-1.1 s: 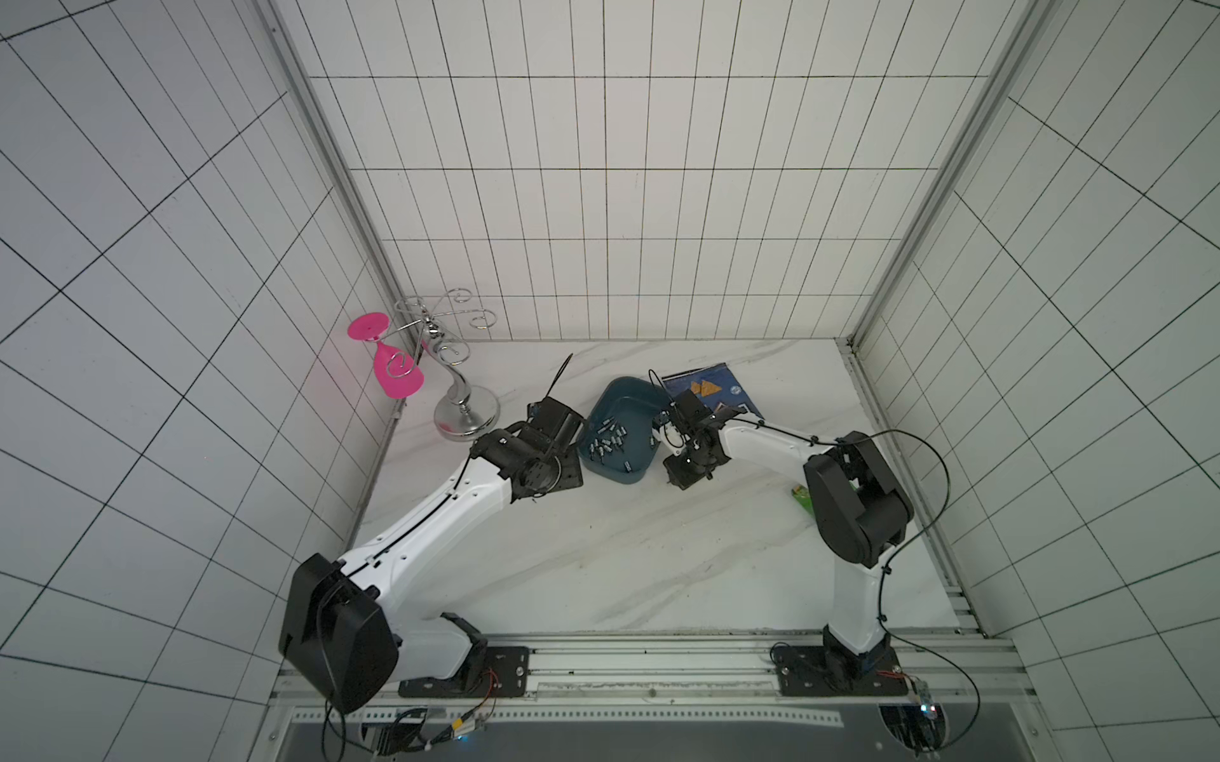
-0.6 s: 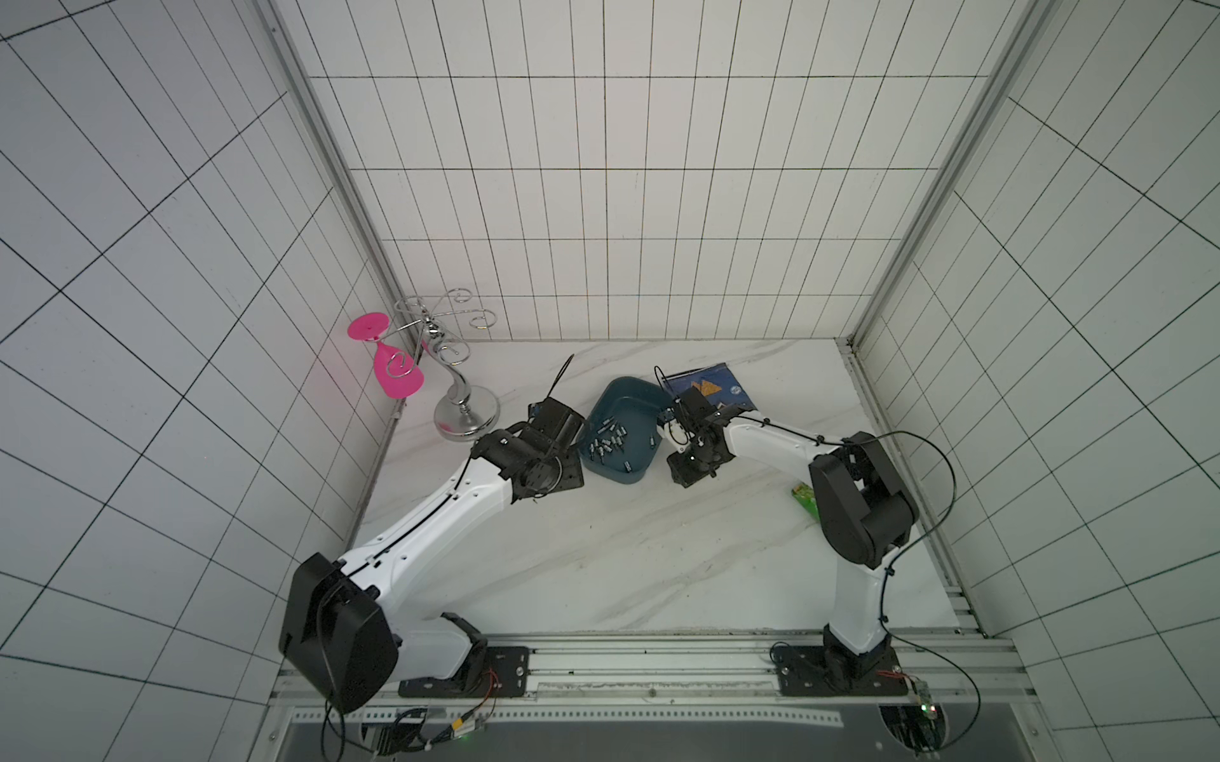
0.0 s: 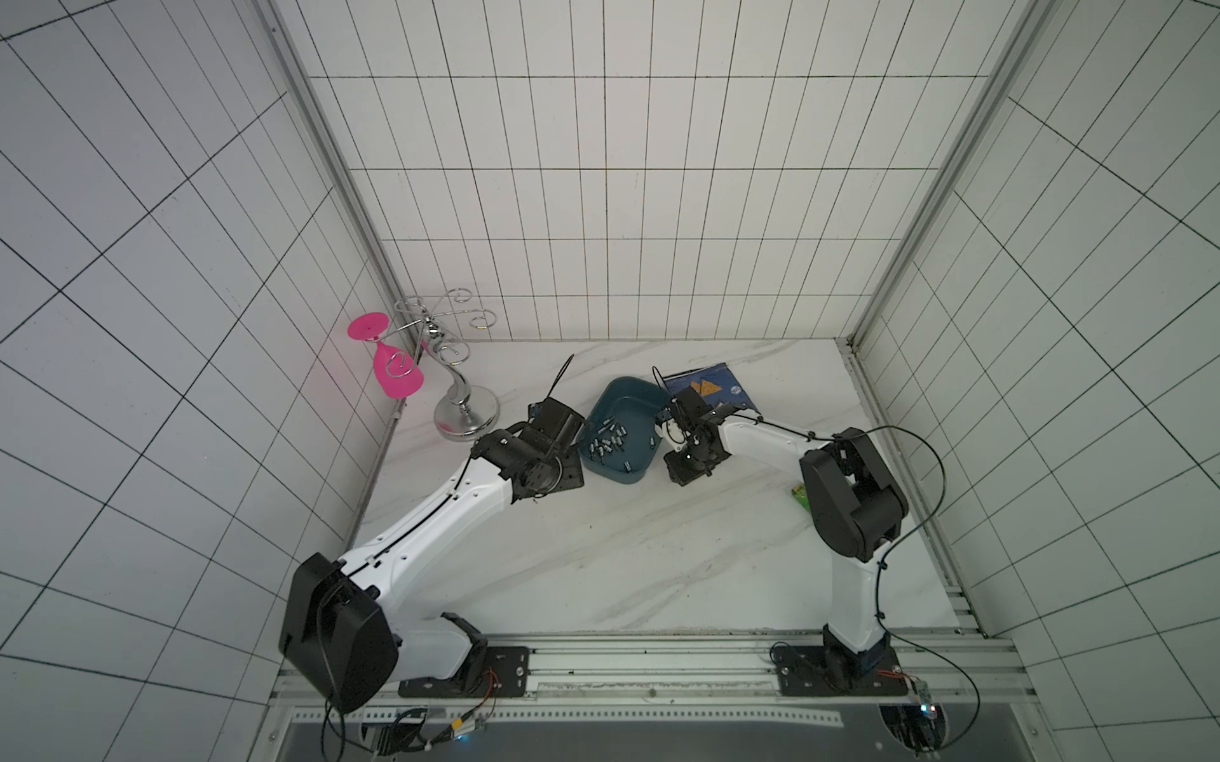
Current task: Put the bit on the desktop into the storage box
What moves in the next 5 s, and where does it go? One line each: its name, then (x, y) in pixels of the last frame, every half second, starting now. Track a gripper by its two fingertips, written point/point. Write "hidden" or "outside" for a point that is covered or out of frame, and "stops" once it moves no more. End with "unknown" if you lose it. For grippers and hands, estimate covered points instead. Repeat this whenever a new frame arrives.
robot's left gripper: (542, 479)/(574, 472) (542, 479)/(574, 472) (542, 479)/(574, 472) (542, 481)/(574, 474) (542, 483)/(574, 476) (542, 483)/(575, 476) (530, 478)/(566, 469) (470, 465)/(515, 447) (453, 460)/(499, 449) (450, 436)/(495, 423) (451, 439)/(496, 426)
robot's right gripper: (673, 478)/(686, 471) (677, 474)/(681, 472) (690, 453)/(693, 451) (640, 409)/(643, 407) (629, 422)/(632, 420) (626, 430)/(639, 422) (654, 395)/(691, 375) (786, 443)/(839, 441) (808, 444)/(859, 456) (805, 452)/(854, 463) (810, 432)/(858, 443)

